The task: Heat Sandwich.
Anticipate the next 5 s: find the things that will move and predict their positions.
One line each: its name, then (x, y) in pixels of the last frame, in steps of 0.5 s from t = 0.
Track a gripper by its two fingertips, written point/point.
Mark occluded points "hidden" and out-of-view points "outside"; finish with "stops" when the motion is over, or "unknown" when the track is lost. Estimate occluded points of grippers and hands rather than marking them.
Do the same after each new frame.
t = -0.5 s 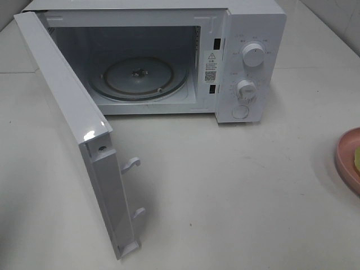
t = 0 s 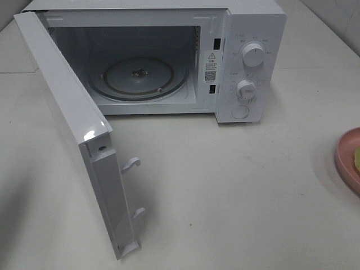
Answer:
white microwave door: (77, 128) (85, 125) (93, 121) (110, 108) (132, 83) (129, 73) (129, 71) stops
black robot gripper: outside outside outside (73, 113)/(70, 84) (114, 96)/(106, 71) (156, 82)/(142, 63) (187, 79)/(171, 60) (205, 75)/(188, 57) (210, 75)/(193, 57) (202, 78)/(184, 61) (192, 83)/(173, 66)

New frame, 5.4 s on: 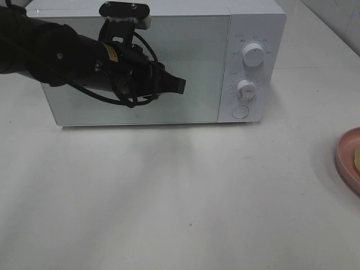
black robot gripper: (184, 87)/(164, 70) (147, 146)/(92, 128) (100, 141)/(42, 129) (41, 138)/(0, 128) outside outside outside outside outside outside outside

